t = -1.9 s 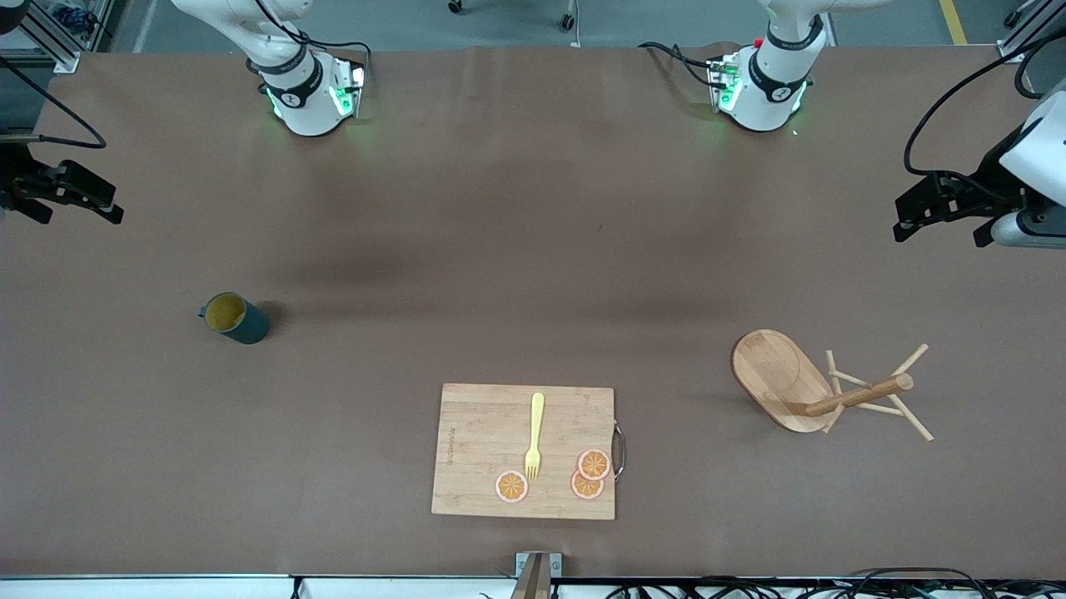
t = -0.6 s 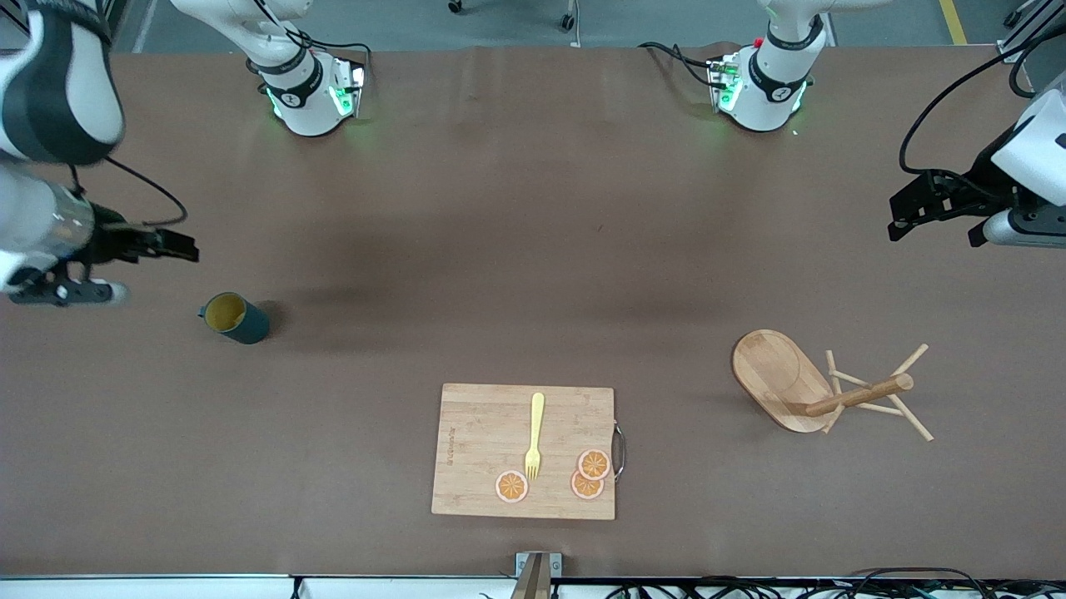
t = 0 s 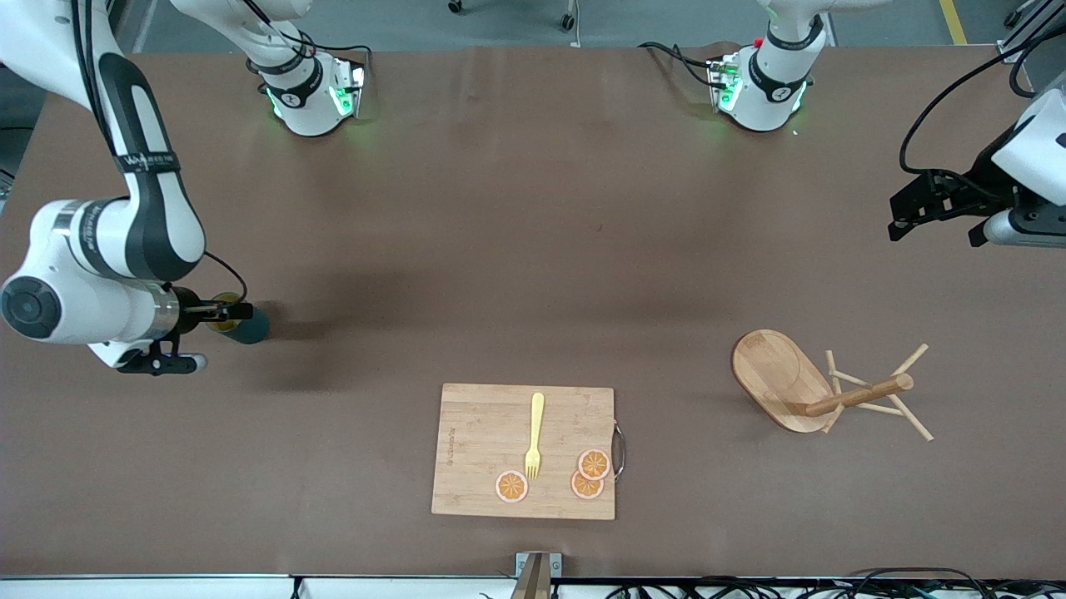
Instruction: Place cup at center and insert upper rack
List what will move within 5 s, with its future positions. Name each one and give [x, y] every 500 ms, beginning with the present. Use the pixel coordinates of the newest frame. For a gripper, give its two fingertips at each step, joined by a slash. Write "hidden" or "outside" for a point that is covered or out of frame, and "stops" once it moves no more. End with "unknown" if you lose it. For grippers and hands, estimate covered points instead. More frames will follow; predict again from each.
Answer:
dark teal cup: [235, 318] [235, 318] [235, 318] [235, 318] [235, 318] [235, 318] [242, 315] [264, 316] [327, 320] hidden hidden
robot's right gripper: [200, 311]/[247, 311] [217, 309]/[263, 307] [218, 316]/[263, 315] [212, 318]/[258, 313] [217, 319]/[260, 317] [235, 317]/[254, 316] [246, 312]/[249, 312] [274, 303]/[277, 303] [327, 315]/[330, 315] [468, 283]/[470, 284] [558, 250]/[561, 251]

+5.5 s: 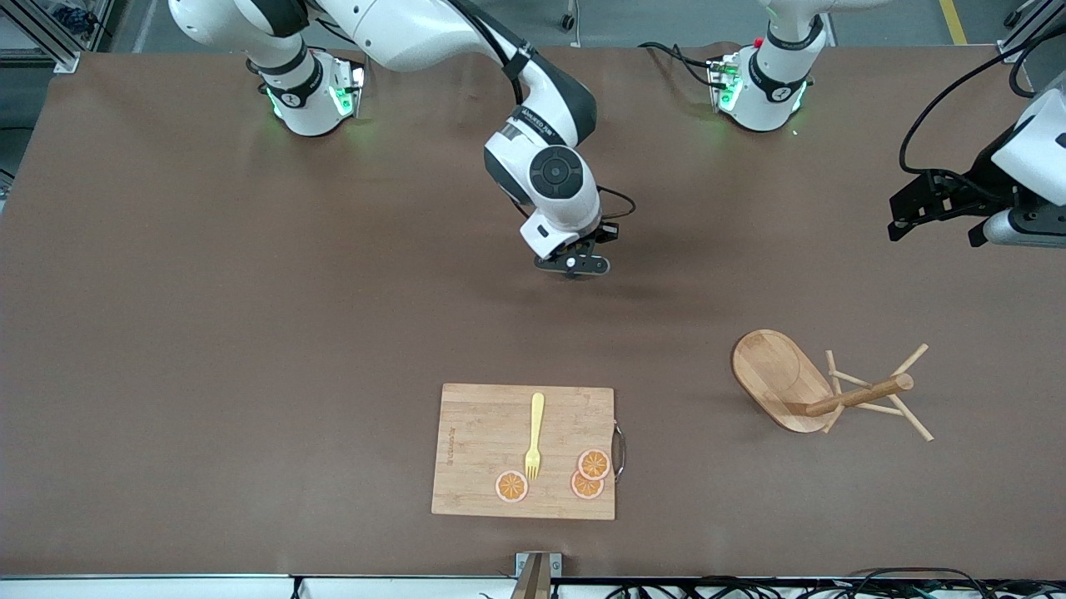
robot's left gripper: [894, 236]/[967, 241] [894, 236]/[967, 241] [894, 236]/[967, 241] [894, 236]/[968, 241] [882, 236]/[956, 243] [749, 200]/[820, 211] [587, 142]/[652, 144] [488, 143]/[542, 133] [480, 171]/[524, 158] [498, 204]/[539, 194] [515, 228]/[555, 217]
robot's right gripper: [586, 240]/[588, 240] [596, 233]/[598, 233] [594, 235]/[598, 236] [593, 237]/[622, 244] [543, 270]/[589, 288] [374, 295]/[425, 319] [267, 326]/[319, 347] [125, 319]/[180, 331] [27, 290]/[90, 293] [27, 259]/[93, 262] [44, 245]/[108, 247]

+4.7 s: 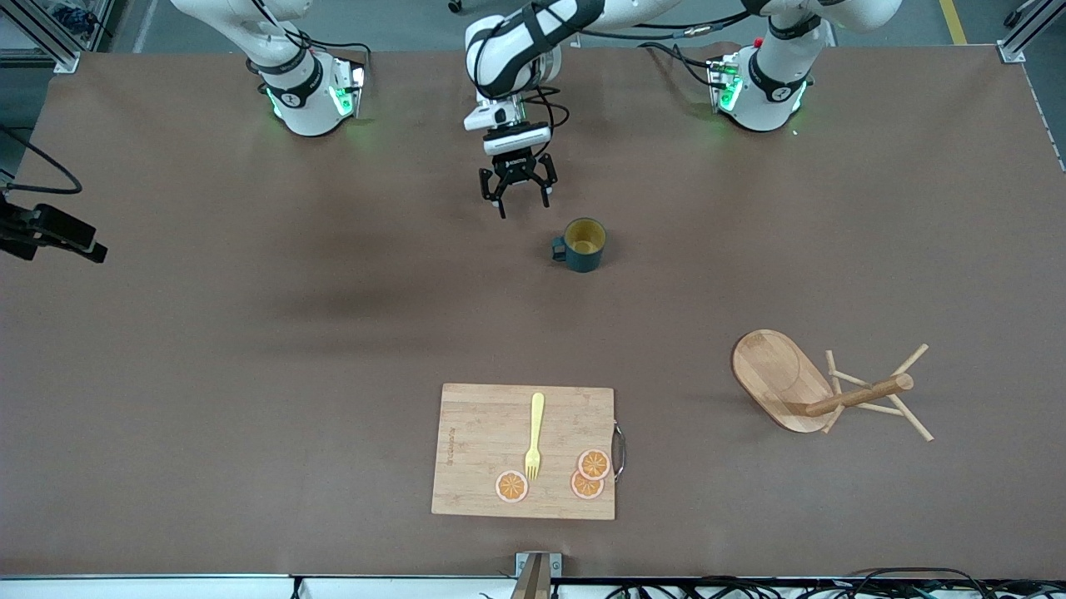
dark teal cup: [580, 245] [580, 245] [580, 245] [580, 245] [580, 245] [580, 245] [578, 245] [568, 249] [570, 249] [601, 254] [635, 288]
robot's left gripper: [505, 215]/[545, 205] [519, 233]/[559, 222] [517, 238]/[558, 228] [520, 246]/[559, 237] [525, 253]/[557, 245] [530, 258]/[559, 251] [540, 263]/[557, 258] [546, 265]/[548, 265] [536, 266]/[539, 265] [558, 269]/[561, 268] [604, 312]/[605, 310]
robot's right gripper: [36, 254]/[101, 256] [45, 245]/[109, 247] [45, 243]/[109, 245] [47, 243]/[112, 245] stops

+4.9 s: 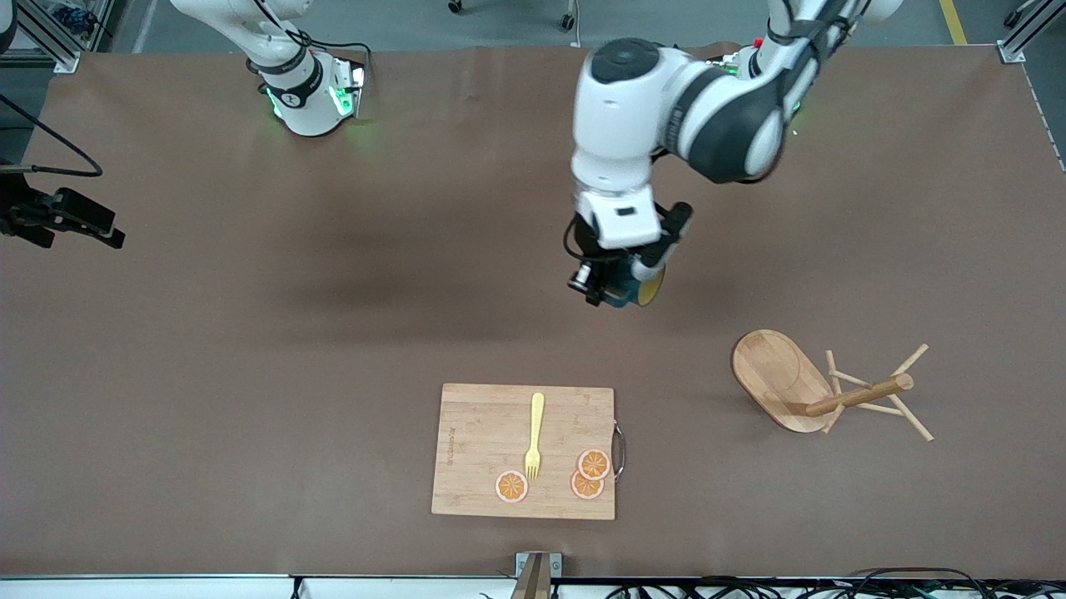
dark teal cup: [635, 283] [657, 303] [730, 324] [770, 340] [794, 352] [815, 362] [825, 374] [826, 378] [828, 384] stops
robot's left gripper: [591, 300]/[593, 298] [653, 343]/[653, 340] [737, 370]/[736, 367] [785, 387]/[784, 384] [805, 397]/[803, 394] [830, 407]/[829, 404] [843, 419]/[841, 415] [866, 439]/[849, 407] [923, 441]/[884, 386] [949, 339]/[948, 294] [929, 266]/[982, 253]

